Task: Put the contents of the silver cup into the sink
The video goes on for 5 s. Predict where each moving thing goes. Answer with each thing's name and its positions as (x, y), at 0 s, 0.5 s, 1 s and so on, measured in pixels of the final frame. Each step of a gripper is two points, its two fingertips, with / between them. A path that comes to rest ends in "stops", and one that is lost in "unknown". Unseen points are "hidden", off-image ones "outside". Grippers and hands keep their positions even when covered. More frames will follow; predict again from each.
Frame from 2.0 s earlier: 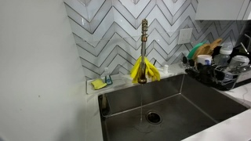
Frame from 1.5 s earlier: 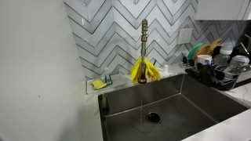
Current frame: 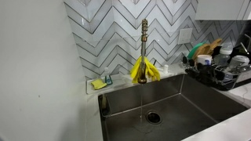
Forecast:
silver cup: hidden hidden (249, 88) (249, 88) (248, 84) (241, 72) (232, 63) (223, 57) (216, 54) (213, 53) (210, 55)
gripper: outside outside outside outside (249, 72)/(249, 71) (244, 66)/(242, 66) (237, 52)/(236, 52) (225, 44)/(224, 44) (219, 37)/(218, 37) (216, 30)/(216, 30) (216, 22)/(215, 22)

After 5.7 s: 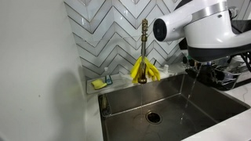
silver cup: (207, 56) (206, 55) (222, 42) (243, 46) (249, 49) hidden hidden hidden hidden hidden hidden
gripper: (214, 17)/(213, 18) (214, 20)/(213, 21) (218, 31)/(217, 31) (236, 40)/(235, 40) outside/(249, 55) outside outside outside outside outside outside

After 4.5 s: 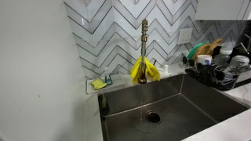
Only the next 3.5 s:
gripper: outside outside outside outside outside outside outside outside/(246, 49)

